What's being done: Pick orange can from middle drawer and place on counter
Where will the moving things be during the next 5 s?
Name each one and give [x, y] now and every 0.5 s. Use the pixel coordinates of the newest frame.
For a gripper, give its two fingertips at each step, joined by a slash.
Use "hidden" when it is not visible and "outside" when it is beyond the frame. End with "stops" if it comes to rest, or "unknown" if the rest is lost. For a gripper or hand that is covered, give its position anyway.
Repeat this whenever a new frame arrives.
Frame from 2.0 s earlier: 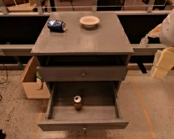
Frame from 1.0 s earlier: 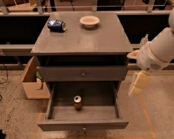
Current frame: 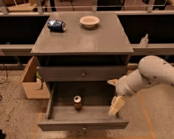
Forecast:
robot gripper: [110, 115]/[108, 82] [107, 115]/[106, 83] [102, 114]/[105, 84] [98, 113]/[104, 85] [96, 112]/[104, 85] [92, 113]/[98, 86] [88, 112]/[94, 87] [83, 111]/[88, 89] [79, 110]/[83, 91] [77, 110]/[80, 92] [74, 110]/[77, 94]

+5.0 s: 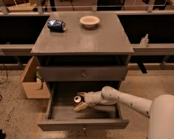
orange can: [78, 103] [78, 104] [81, 103] [89, 100] [101, 91] [109, 80] [108, 74] [103, 54] [98, 40] [94, 34] [92, 32]
robot gripper: [74, 110]/[77, 94] [74, 108]/[76, 97] [77, 106]/[79, 97] [85, 103]/[87, 93] [96, 94]/[99, 82] [104, 84]/[107, 70] [103, 77]/[105, 64] [98, 58]/[101, 44] [92, 43]/[96, 30] [88, 35]/[92, 24] [86, 34]/[90, 23]

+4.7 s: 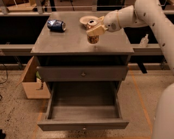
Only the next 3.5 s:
orange can: [93, 31] [91, 33] [90, 34] [89, 35] stops
robot gripper: [87, 33]/[90, 22] [86, 34]/[89, 23] [85, 35]/[89, 25] [84, 38]/[89, 25] [85, 42]/[94, 22] [87, 41]/[98, 21] [94, 39]/[108, 16] [101, 36]/[117, 10]

